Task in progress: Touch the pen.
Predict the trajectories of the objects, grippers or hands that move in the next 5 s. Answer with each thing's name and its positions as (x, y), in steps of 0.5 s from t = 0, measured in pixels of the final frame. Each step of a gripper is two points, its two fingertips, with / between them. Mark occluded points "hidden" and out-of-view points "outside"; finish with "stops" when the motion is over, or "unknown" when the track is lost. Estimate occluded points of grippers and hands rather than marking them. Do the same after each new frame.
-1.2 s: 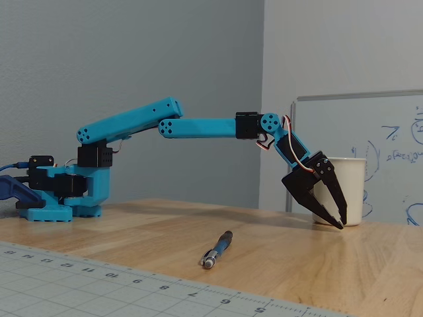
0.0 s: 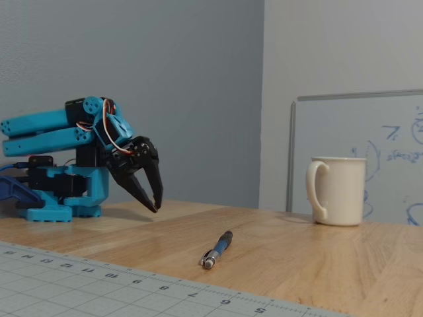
black robot gripper: (156, 212)/(159, 208) (156, 212)/(160, 208) (156, 212)/(160, 208) (157, 212)/(160, 208) (157, 212)/(160, 208) (157, 212)/(160, 208) (157, 212)/(160, 208) (157, 212)/(160, 208) (157, 212)/(160, 208) (159, 204)/(162, 200) (171, 174)/(175, 170)

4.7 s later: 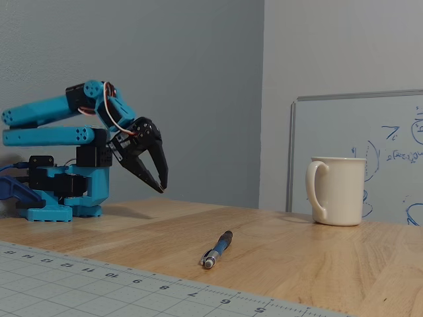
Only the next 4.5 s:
blue pen: (217, 250) (217, 250) (217, 250) (217, 250) (217, 250) (219, 246) (232, 249) (245, 252) (251, 251) (254, 252)
black robot gripper: (162, 193)/(165, 189) (178, 161)/(182, 157) (216, 161)/(221, 157) (235, 193)/(239, 190) (225, 225)/(231, 222) (228, 234)/(233, 231) (234, 232)/(239, 230) (240, 231)/(245, 229) (240, 234)/(245, 231) (240, 235)/(245, 232)

